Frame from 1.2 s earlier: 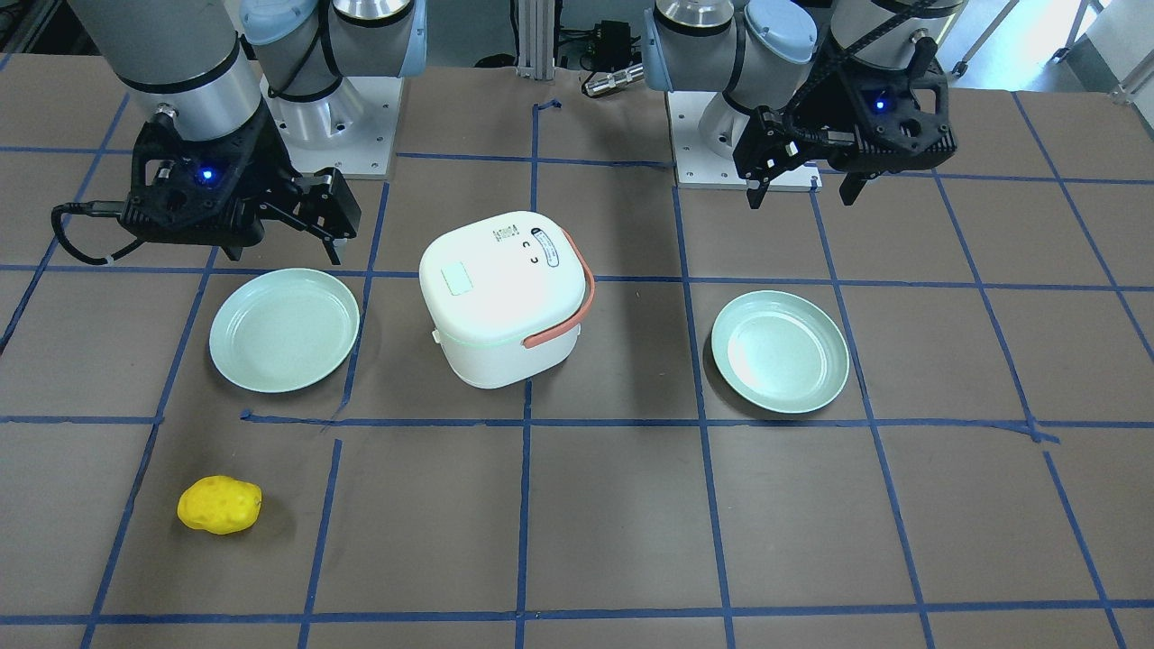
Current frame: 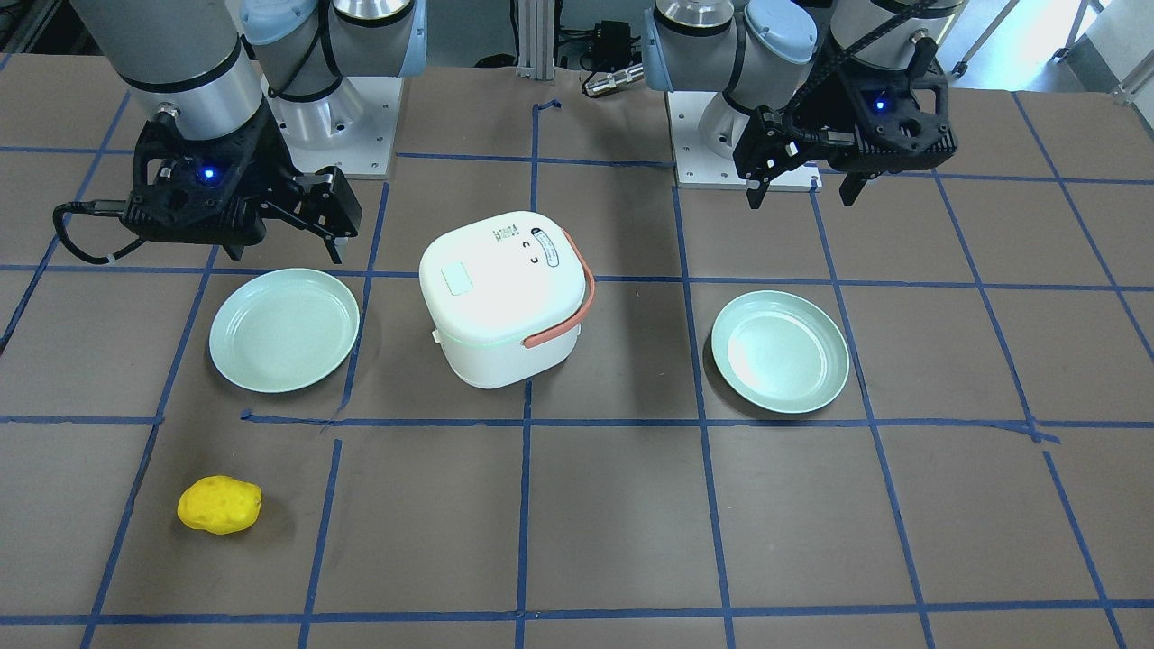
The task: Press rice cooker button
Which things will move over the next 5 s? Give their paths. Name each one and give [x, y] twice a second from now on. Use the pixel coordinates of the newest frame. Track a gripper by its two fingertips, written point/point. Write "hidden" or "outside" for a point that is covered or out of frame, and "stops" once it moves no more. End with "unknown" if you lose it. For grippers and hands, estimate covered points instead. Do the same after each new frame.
robot's right gripper: [336, 256]/[243, 252] [336, 256]/[243, 252] [336, 255]/[243, 251] [334, 246]/[257, 243] [326, 238]/[323, 238] [381, 243]/[381, 243] [434, 267]/[434, 267] [444, 279]/[444, 279] stops

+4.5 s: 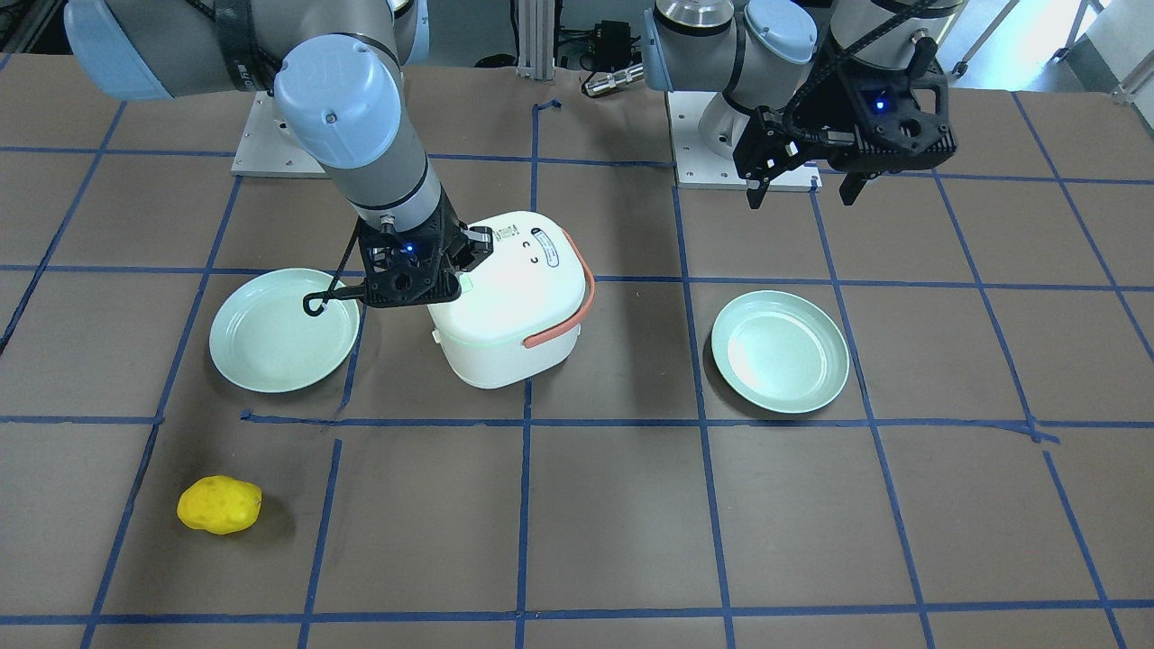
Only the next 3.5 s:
robot's right gripper: [452, 280]/[452, 280] [452, 280]/[452, 280] [455, 276]/[455, 276] [464, 226]/[424, 224] [403, 222]/[307, 220] [296, 245]/[194, 246] [270, 237]/[168, 234] [274, 225]/[173, 221]

